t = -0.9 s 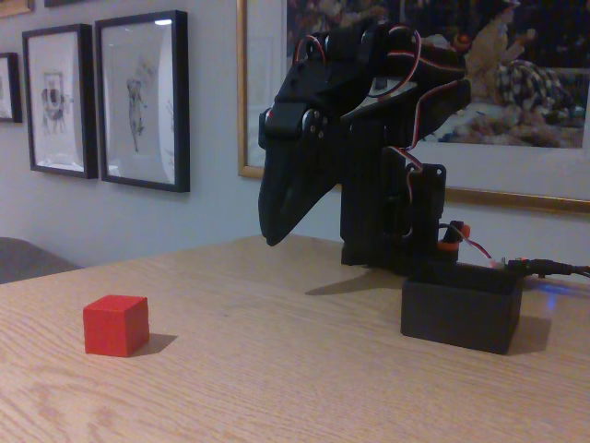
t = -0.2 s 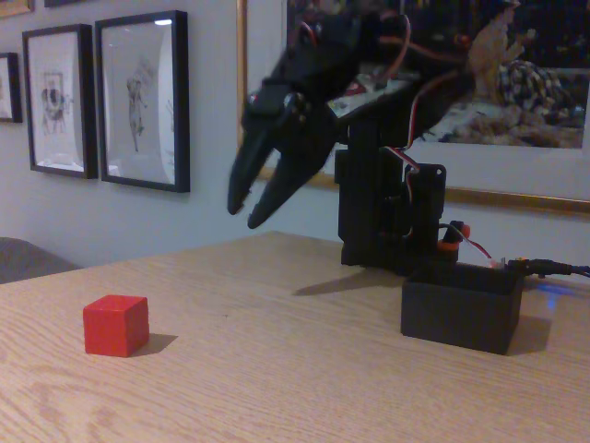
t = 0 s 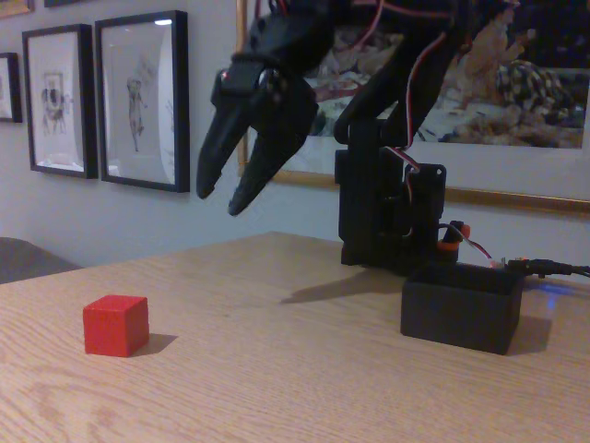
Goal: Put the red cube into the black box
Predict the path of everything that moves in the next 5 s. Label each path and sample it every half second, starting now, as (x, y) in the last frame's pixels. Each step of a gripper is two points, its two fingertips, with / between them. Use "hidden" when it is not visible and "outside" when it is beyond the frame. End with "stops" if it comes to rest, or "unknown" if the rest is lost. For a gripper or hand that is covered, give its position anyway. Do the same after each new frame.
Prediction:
red cube: (116, 326) (116, 326) (116, 326) (116, 326) (115, 326) (114, 327) (114, 326) (119, 324) (127, 322) (220, 183) (390, 204)
black robot gripper: (202, 197)/(233, 214) (185, 227)/(213, 235) (170, 261)/(197, 259) (159, 300)/(187, 288) (141, 323)/(172, 305) (120, 334)/(154, 314) (97, 344)/(138, 318) (103, 339)/(135, 317) (112, 339)/(141, 316) (217, 191)/(230, 179) (397, 212)/(380, 198)

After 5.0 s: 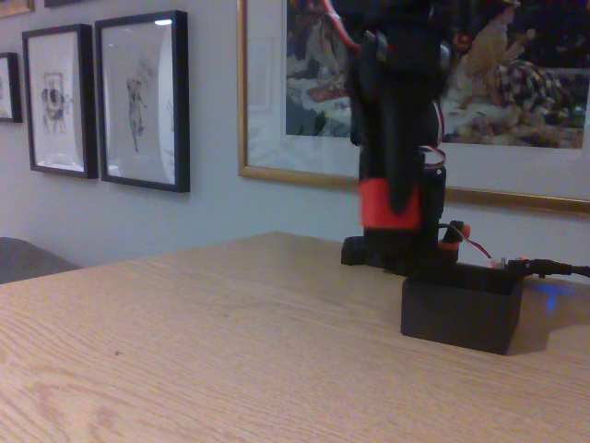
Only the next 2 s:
red cube: (390, 204) (452, 246) (472, 249) (473, 257) (459, 288)
black robot gripper: (397, 212)/(380, 198) (466, 256)/(437, 240) (486, 259)/(455, 244) (486, 268)/(457, 253) (494, 268)/(455, 260)

